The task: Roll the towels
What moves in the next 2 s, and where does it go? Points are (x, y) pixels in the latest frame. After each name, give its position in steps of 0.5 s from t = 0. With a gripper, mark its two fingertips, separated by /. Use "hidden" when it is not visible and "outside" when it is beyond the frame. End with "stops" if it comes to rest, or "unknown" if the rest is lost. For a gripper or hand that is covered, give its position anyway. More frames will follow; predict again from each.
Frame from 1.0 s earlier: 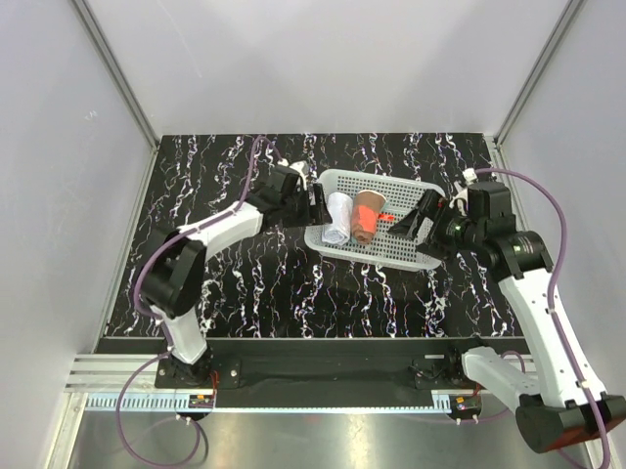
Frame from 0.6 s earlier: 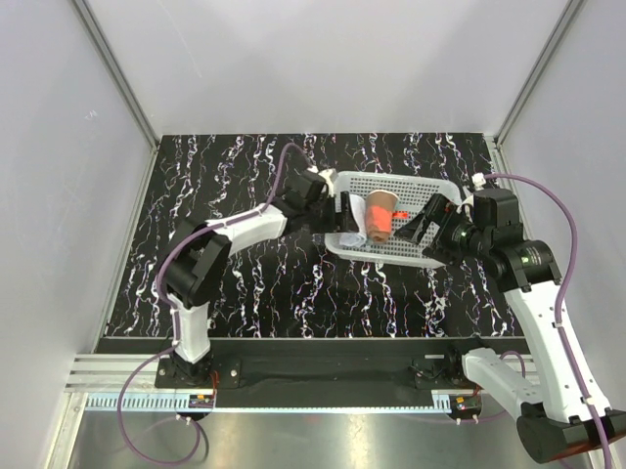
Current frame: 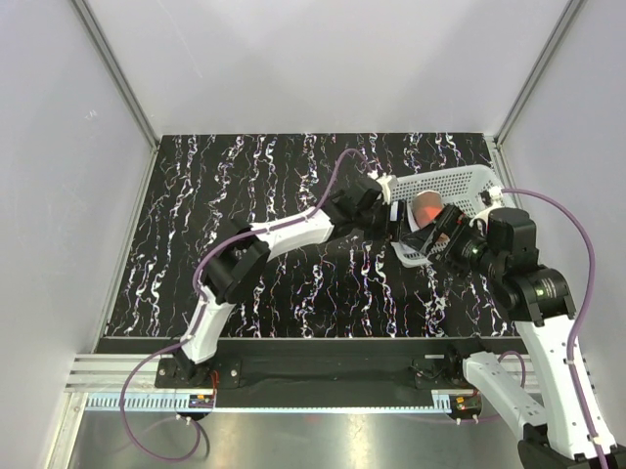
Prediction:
robot's left gripper: (391, 239)/(413, 240) (357, 224)/(381, 224) (235, 224)/(267, 222) (175, 256)/(208, 242) (165, 243)/(197, 230)
robot's right gripper: (404, 239)/(429, 255) (417, 231)/(445, 248) (426, 229)/(457, 247) (420, 231)/(452, 246) (416, 232)/(448, 245)

